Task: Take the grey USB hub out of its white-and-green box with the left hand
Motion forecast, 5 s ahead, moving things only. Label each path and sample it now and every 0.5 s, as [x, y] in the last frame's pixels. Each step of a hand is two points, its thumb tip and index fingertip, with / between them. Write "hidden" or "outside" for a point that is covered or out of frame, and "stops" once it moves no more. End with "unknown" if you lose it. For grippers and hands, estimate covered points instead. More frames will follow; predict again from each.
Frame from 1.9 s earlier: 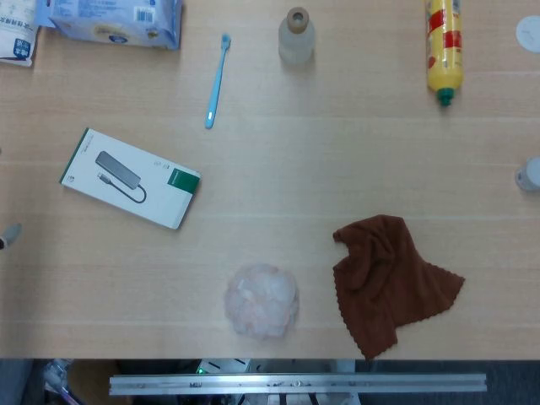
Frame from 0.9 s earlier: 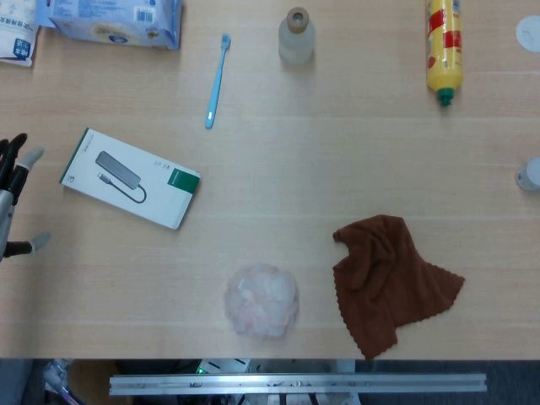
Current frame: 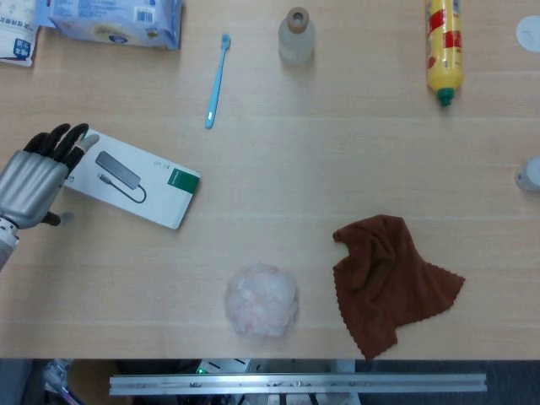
left robot hand: [73, 216]/[98, 137] [84, 212]/[121, 140] [88, 213]/[127, 145] [89, 208]/[131, 143] [90, 205]/[132, 144] [94, 206]/[139, 144] [99, 205]/[146, 141] [103, 204]/[151, 143] stops

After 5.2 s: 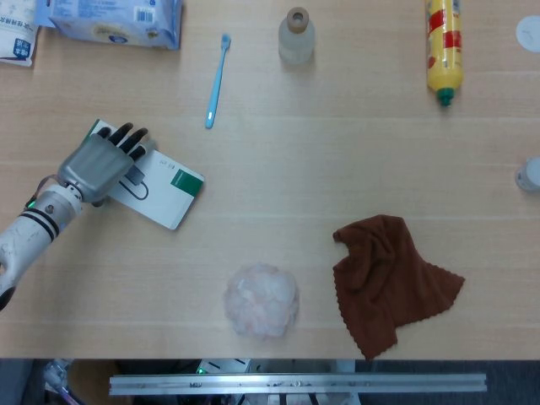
white-and-green box: [136, 175] [132, 178] [130, 175] [124, 164] [108, 142] [100, 124] [87, 100] [67, 75] [52, 58] [61, 92] [85, 159]
left robot hand: [107, 200]/[155, 143] [105, 200]/[152, 146] [103, 198]/[148, 144] [96, 186]/[143, 133] [89, 169]/[135, 114] [85, 155]/[130, 99] [73, 135]/[116, 76] [56, 113]/[98, 49] [42, 98]/[82, 29] [44, 129]/[84, 60] [56, 189]/[99, 123]

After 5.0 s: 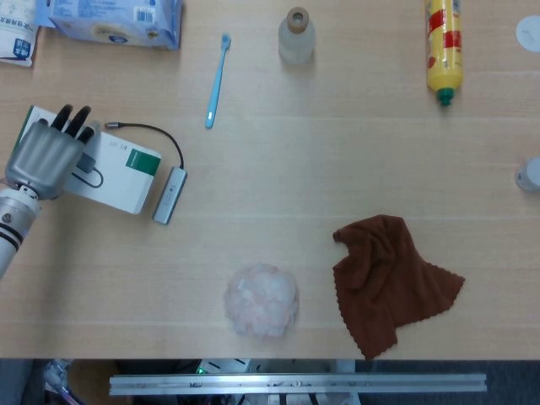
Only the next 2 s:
white-and-green box: [85, 159] [60, 158] [69, 169] stops
left robot hand: [56, 189]/[99, 123] [36, 188]/[69, 122] [40, 195]/[67, 123] [49, 185]/[71, 105] [28, 162]/[21, 89]

